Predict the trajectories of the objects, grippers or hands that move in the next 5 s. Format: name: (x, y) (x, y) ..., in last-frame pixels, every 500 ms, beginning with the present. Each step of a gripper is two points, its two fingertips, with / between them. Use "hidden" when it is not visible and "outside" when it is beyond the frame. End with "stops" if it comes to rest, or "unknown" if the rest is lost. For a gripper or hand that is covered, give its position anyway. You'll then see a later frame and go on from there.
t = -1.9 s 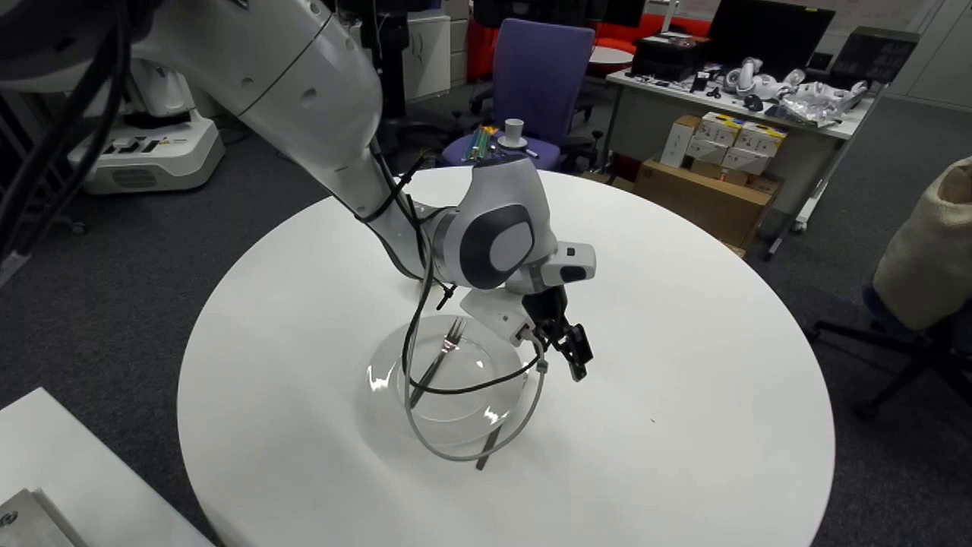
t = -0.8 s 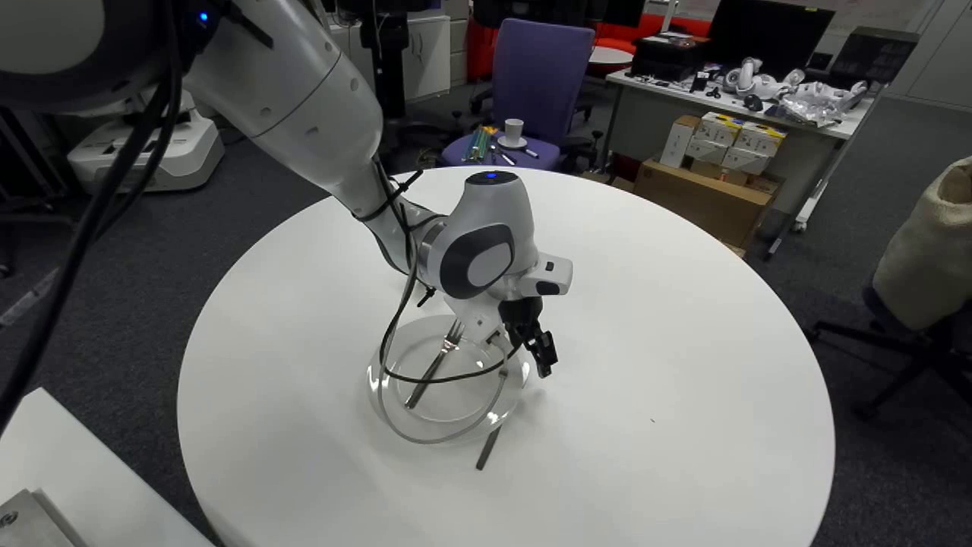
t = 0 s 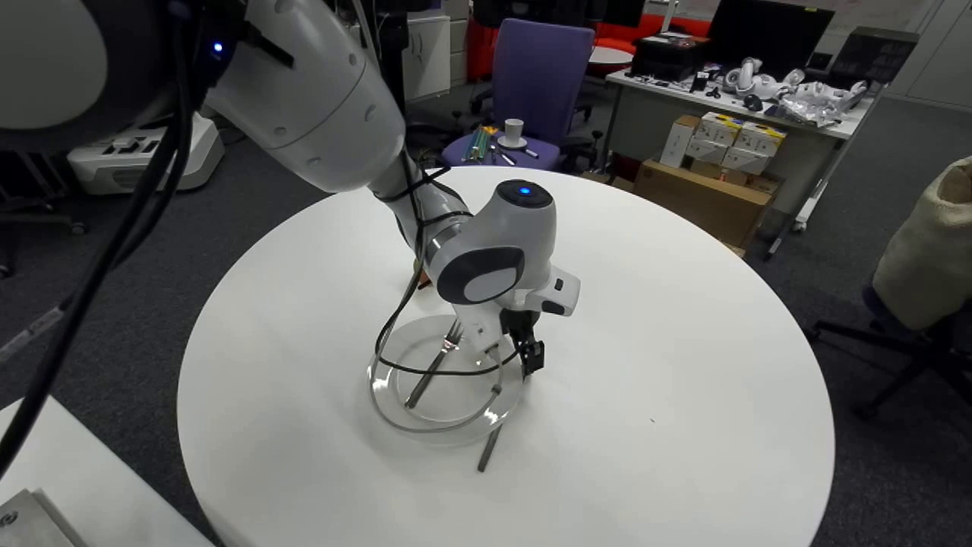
clear glass plate: (447, 380) (436, 383) (421, 383) (409, 386) (396, 390) (380, 402) (373, 404) stops
metal fork: (436, 362) (427, 365) (413, 366) (402, 369) (390, 373) (376, 381) (369, 383) stops
gripper: (526, 372)/(503, 336) (519, 375)/(496, 337) (503, 367)/(480, 330) (486, 364)/(464, 329) (481, 381)/(459, 343) (474, 402)/(453, 361) (462, 388)/(441, 350) (458, 375)/(436, 338) (460, 371)/(436, 335) (470, 328)/(429, 302) (473, 341)/(419, 324)

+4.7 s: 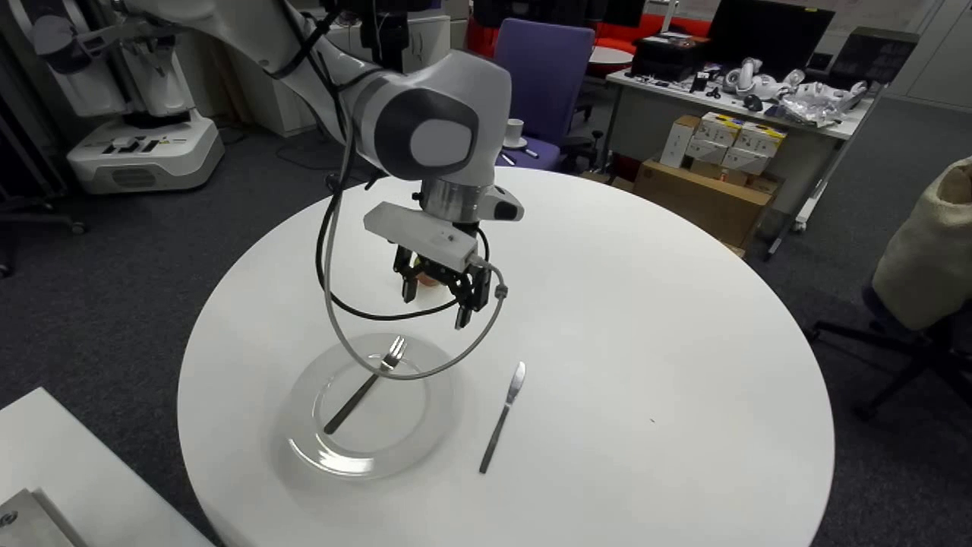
gripper: (460, 328)/(413, 304) (486, 359)/(429, 345) (484, 358)/(427, 345) (499, 370)/(442, 354) (534, 398)/(477, 376) (548, 408)/(490, 389) (531, 408)/(475, 389) (522, 421)/(468, 400) (523, 436)/(469, 413) (529, 437)/(475, 415) (533, 438)/(479, 416)

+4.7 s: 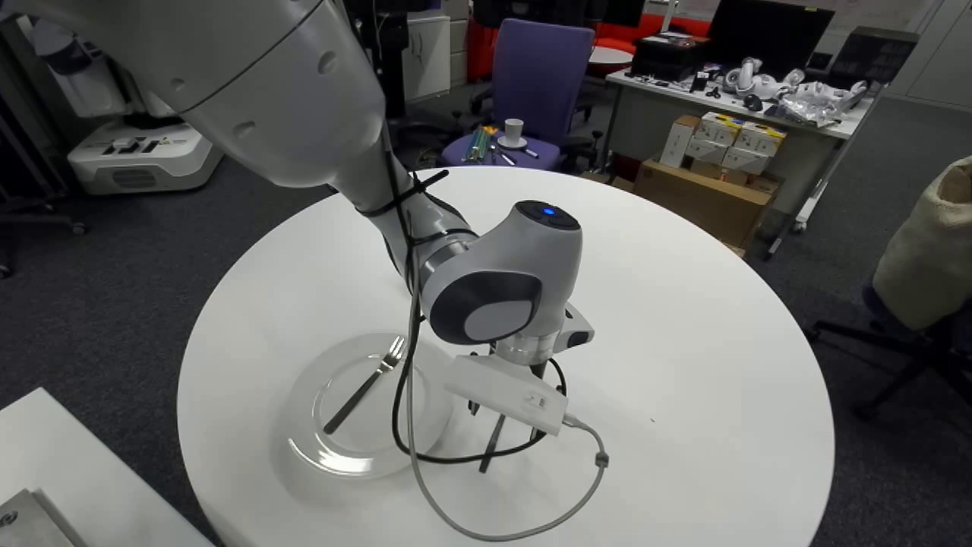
metal table knife: (503, 416) (503, 416) (503, 416) (508, 418) (514, 419) (519, 417) (526, 414) (518, 387) (480, 369) (449, 368) (411, 382)
gripper: (531, 436)/(477, 414) (534, 440)/(481, 417) (528, 442)/(485, 424) (518, 432)/(507, 427) (516, 431)/(509, 428) (521, 429)/(515, 426) (528, 427)/(522, 425) (525, 399)/(519, 397) (478, 381)/(472, 379) (447, 374)/(442, 371) (411, 392)/(406, 389)

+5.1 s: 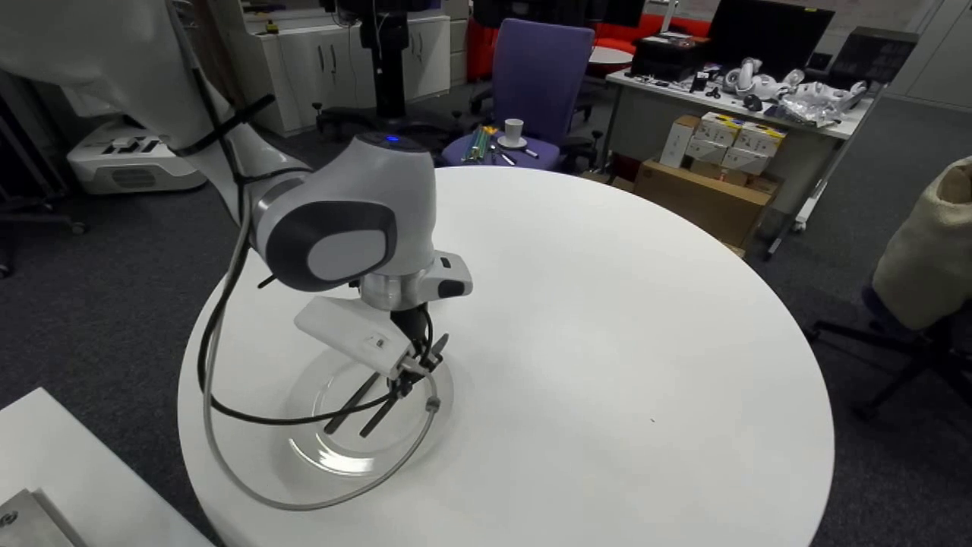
metal table knife: (406, 384) (382, 386) (380, 387) (384, 390) (388, 393) (394, 392) (403, 378) (413, 364) (411, 366) (407, 371) (402, 376)
gripper: (405, 394)/(400, 391) (379, 396)/(374, 393) (377, 396)/(372, 394) (377, 409)/(373, 406) (378, 413)/(373, 411) (392, 401)/(387, 399) (409, 384)/(404, 382) (414, 373)/(409, 371) (412, 370)/(407, 368) (408, 377)/(403, 375) (399, 387)/(394, 384)

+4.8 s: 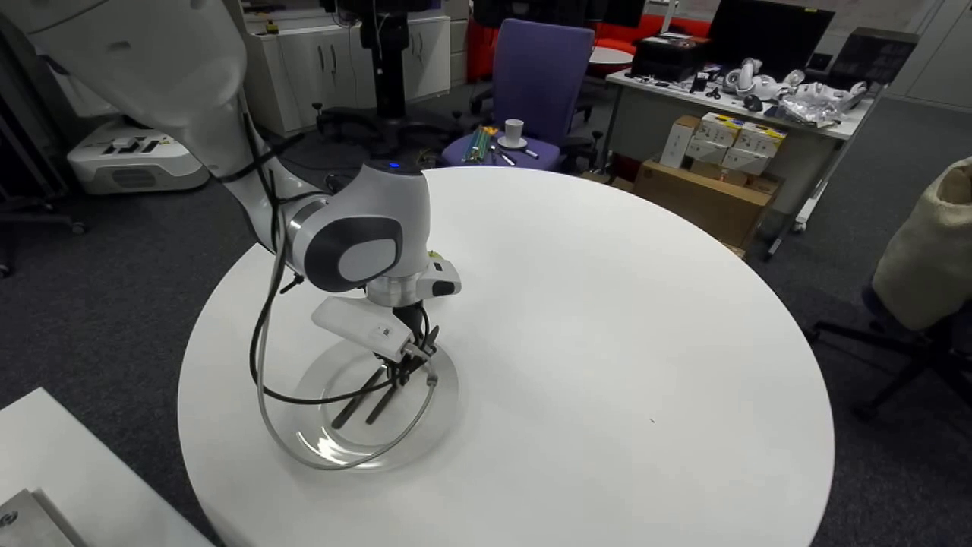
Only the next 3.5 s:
clear glass plate: (377, 400) (376, 401) (375, 402) (373, 405) (369, 412) (364, 417) stops
metal fork: (372, 380) (371, 380) (371, 381) (369, 384) (363, 390) stops
metal table knife: (404, 374) (399, 379) (395, 385) (389, 392) (382, 400) (377, 405) stops
gripper: (401, 383)/(397, 381) (394, 392)/(389, 390) (392, 395)/(387, 392) (387, 399)/(382, 396) (383, 404)/(378, 402) (372, 428)/(356, 418) (377, 444)/(338, 416) (416, 399)/(369, 370)

